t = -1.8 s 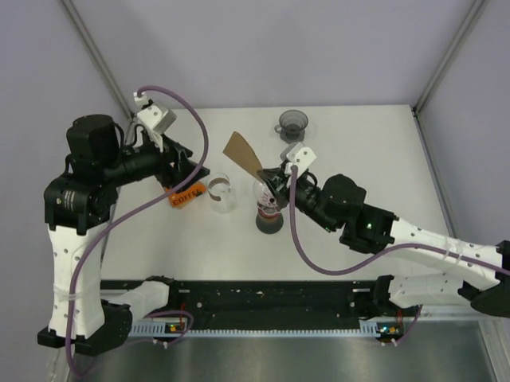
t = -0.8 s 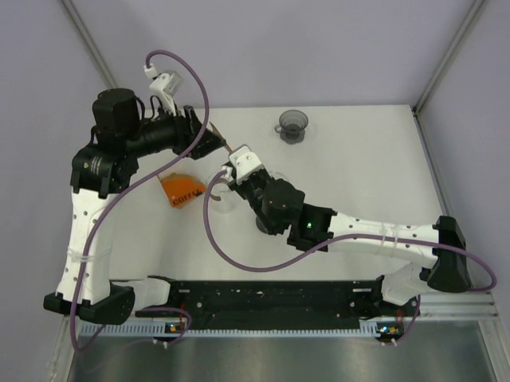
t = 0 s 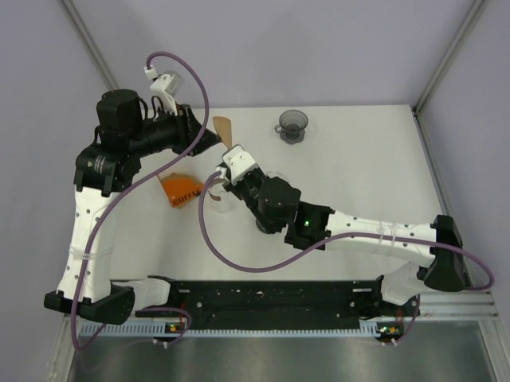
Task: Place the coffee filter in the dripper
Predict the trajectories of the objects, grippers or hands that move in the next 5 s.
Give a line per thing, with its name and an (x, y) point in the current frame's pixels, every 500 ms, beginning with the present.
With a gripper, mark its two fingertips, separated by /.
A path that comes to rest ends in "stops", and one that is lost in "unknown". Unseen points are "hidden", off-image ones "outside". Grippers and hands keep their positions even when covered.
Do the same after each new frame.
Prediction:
brown paper coffee filter: (224, 134) (216, 142) (215, 144) (213, 151) (211, 150) (210, 152) (223, 168) (224, 185) (224, 191) (224, 194) (224, 195)
second brown paper coffee filter: (224, 134) (216, 142) (215, 144) (213, 151) (211, 150) (210, 152) (222, 167) (223, 185) (223, 190) (223, 193) (223, 194)
left gripper: (222, 140)/(212, 134) (222, 141)/(214, 134) (219, 143)/(214, 137) (218, 149)/(213, 144) (214, 147)/(210, 144) (211, 149)/(209, 146) (214, 167)/(212, 164) (213, 185)/(211, 181) stops
right gripper: (227, 150)/(230, 148) (221, 156)/(224, 154) (221, 156)/(224, 154) (219, 160)/(222, 158) (219, 165)/(224, 160) (220, 172)/(231, 159) (234, 182)/(248, 151) (244, 193)/(247, 163) (245, 195)/(247, 171) (244, 194)/(248, 179) (242, 196)/(245, 183)

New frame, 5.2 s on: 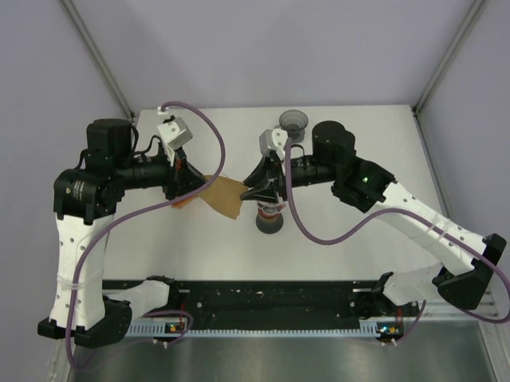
brown paper coffee filter: (223, 195) (222, 194) (222, 194) (222, 192) (210, 182) (186, 162) (178, 154) (180, 160) (181, 164) (182, 165) (186, 165)
second brown paper coffee filter: (222, 194) (221, 191) (220, 188) (218, 184) (205, 175) (179, 159) (174, 153) (175, 159) (176, 164) (177, 166) (176, 168)
left gripper: (210, 185)/(208, 182) (209, 185)/(207, 182) (209, 184)/(208, 181) (209, 182)/(208, 179) (196, 175)/(195, 172) (172, 160)/(171, 157) (166, 153)/(165, 150) (167, 158)/(167, 154) (168, 163)/(169, 159) (167, 171)/(172, 164) (165, 173)/(171, 166)
right gripper: (240, 197)/(243, 183) (242, 198)/(245, 188) (239, 196)/(244, 186) (234, 193)/(237, 185) (217, 181)/(218, 178) (191, 160)/(193, 157) (186, 151)/(187, 148) (188, 154)/(189, 151) (190, 157)/(191, 154) (190, 160)/(191, 157) (193, 163)/(193, 160)

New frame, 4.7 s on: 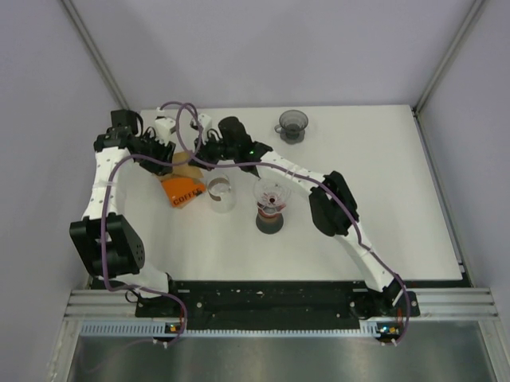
brown paper coffee filter: (183, 166) (188, 164) (192, 158) (201, 149) (207, 148) (213, 148) (214, 147) (215, 148) (216, 149) (220, 145) (230, 135)
left gripper: (167, 174)/(173, 166) (164, 173)/(170, 166) (160, 170)/(163, 166) (161, 171)/(164, 168) (163, 171)/(166, 168) (165, 171)/(168, 168) (165, 166)/(167, 163) (167, 168)/(170, 165) (166, 175)/(173, 170) (167, 177)/(179, 169) (172, 170)/(188, 158)
right gripper: (190, 163)/(190, 160) (195, 162)/(196, 159) (200, 159)/(201, 156) (209, 150)/(210, 147) (215, 148)/(216, 145) (220, 149)/(221, 146) (222, 148)/(222, 145) (222, 149)/(223, 145) (223, 149)/(224, 146) (228, 147)/(229, 143) (239, 139)/(241, 136)

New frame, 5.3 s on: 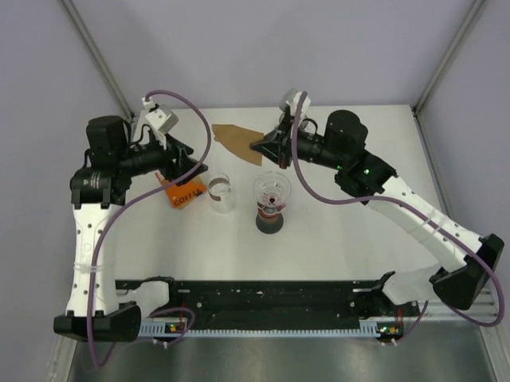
brown paper coffee filter: (240, 142) (238, 171) (240, 175) (241, 172) (247, 161) (253, 161) (265, 163) stops
left gripper: (208, 169)/(194, 151) (221, 171)/(210, 160) (222, 169)/(218, 164) (223, 166)/(221, 163) (217, 158)/(215, 155) (214, 169)/(210, 159) (229, 177)/(224, 162) (237, 176)/(234, 165) (237, 173)/(236, 167) (237, 169)/(235, 165) (237, 166)/(235, 162)
right gripper: (249, 147)/(251, 144) (249, 175)/(250, 172) (248, 180)/(250, 177) (248, 177)/(250, 174) (255, 165)/(257, 162) (263, 165)/(264, 162) (275, 168)/(277, 165) stops

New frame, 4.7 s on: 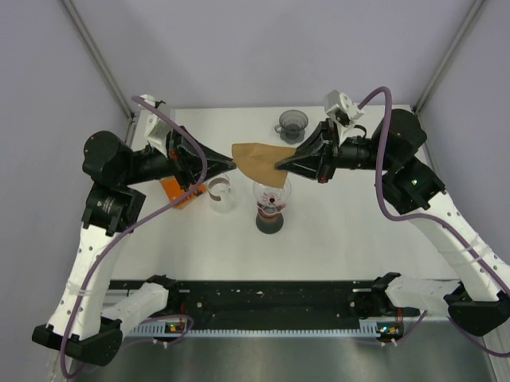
brown paper coffee filter: (263, 163) (264, 163) (264, 165) (266, 165) (267, 166) (267, 153) (271, 117) (253, 124) (246, 138) (254, 154) (252, 169)
left gripper: (237, 167)/(235, 163) (237, 165)/(235, 161) (237, 170)/(236, 166) (236, 167)/(235, 163) (235, 182)/(234, 158) (236, 182)/(230, 146) (243, 165)/(236, 134) (245, 150)/(244, 147) (243, 161)/(242, 158) (239, 177)/(237, 173) (233, 184)/(231, 180)
right gripper: (275, 167)/(277, 164) (275, 169)/(277, 166) (276, 169)/(277, 166) (277, 169)/(278, 166) (278, 171)/(280, 168) (276, 160)/(278, 157) (276, 130)/(278, 127) (258, 139)/(262, 133) (250, 159)/(264, 136) (252, 175)/(264, 140) (251, 174)/(256, 162)

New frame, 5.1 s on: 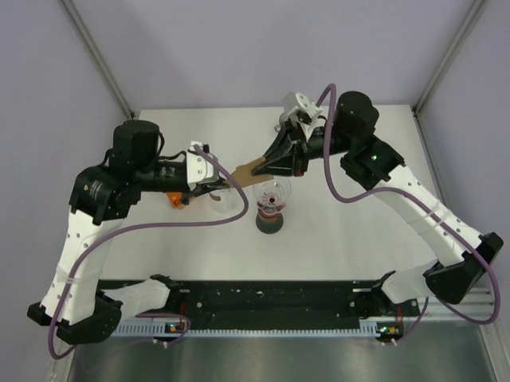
brown paper coffee filter: (251, 174) (269, 163) (285, 143) (272, 135) (259, 135) (251, 164) (246, 177) stops
left gripper: (232, 185)/(229, 181) (234, 179)/(226, 153) (246, 165)/(235, 137) (253, 156)/(244, 135) (249, 143)/(247, 137) (242, 168)/(239, 165) (238, 179)/(238, 175) stops
right gripper: (251, 174)/(254, 168) (275, 163)/(278, 160) (294, 146)/(296, 143) (280, 139)/(282, 136) (263, 142)/(265, 139) (268, 177)/(267, 136) (268, 187)/(263, 167) (269, 185)/(266, 176) (268, 180)/(267, 176) (268, 178)/(267, 171) (269, 180)/(267, 167)

